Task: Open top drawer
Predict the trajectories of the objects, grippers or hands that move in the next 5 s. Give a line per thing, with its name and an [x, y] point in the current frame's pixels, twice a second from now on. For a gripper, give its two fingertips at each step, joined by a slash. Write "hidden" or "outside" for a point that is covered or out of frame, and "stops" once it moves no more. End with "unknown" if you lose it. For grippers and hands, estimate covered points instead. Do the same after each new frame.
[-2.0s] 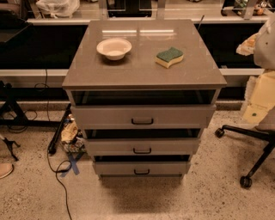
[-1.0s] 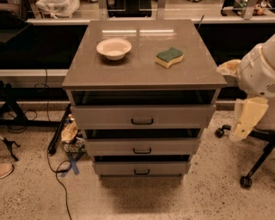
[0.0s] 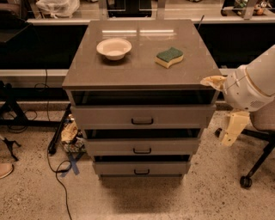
robot gripper with yellow fingers: [201, 82]/[223, 144] [194, 92]/[211, 150] [186, 95]/[192, 150] [186, 93]/[191, 148] [183, 94]/[190, 148] [183, 95]/[188, 145] [183, 95]/[186, 143] [180, 95]/[181, 141] [178, 98]/[177, 136] [177, 101]/[174, 129] [177, 102]/[175, 119]

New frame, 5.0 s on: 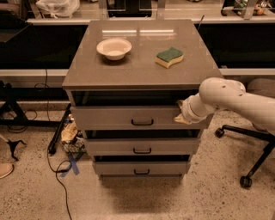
robot gripper with yellow fingers: [177, 102]/[175, 119] [177, 102]/[175, 119] [177, 103]/[175, 119] [178, 103]/[176, 122] [178, 101]/[177, 131] [178, 99]/[178, 139] [177, 97]/[177, 141] [179, 98]/[182, 141] [182, 101]/[186, 144] [182, 102]/[187, 147] [183, 103]/[188, 147]

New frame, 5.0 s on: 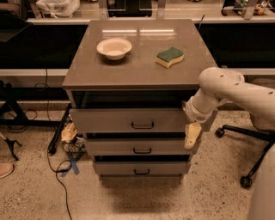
gray drawer with black handle: [144, 113] [144, 117] [144, 124] [144, 127] [144, 127] [144, 126] [144, 126] [144, 126] [144, 126] [144, 132] [145, 138]
robot gripper with yellow fingers: [183, 103]/[188, 147] [186, 115]/[188, 146] [190, 127]/[190, 145] [192, 133]/[192, 149] [190, 130]/[191, 151] [189, 127]/[191, 154] [190, 115]/[197, 163] [190, 118]/[199, 165] [190, 128]/[200, 165] [194, 141]/[201, 168] [199, 154]/[202, 170]

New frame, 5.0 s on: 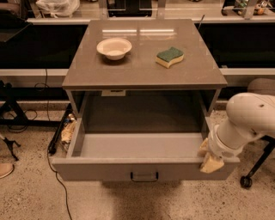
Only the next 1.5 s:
gray drawer with black handle: [145, 138] [145, 144] stops
robot gripper with yellow fingers: [199, 154]/[202, 170] [203, 163]/[207, 181] [204, 164]/[208, 182] [206, 154]/[209, 185]

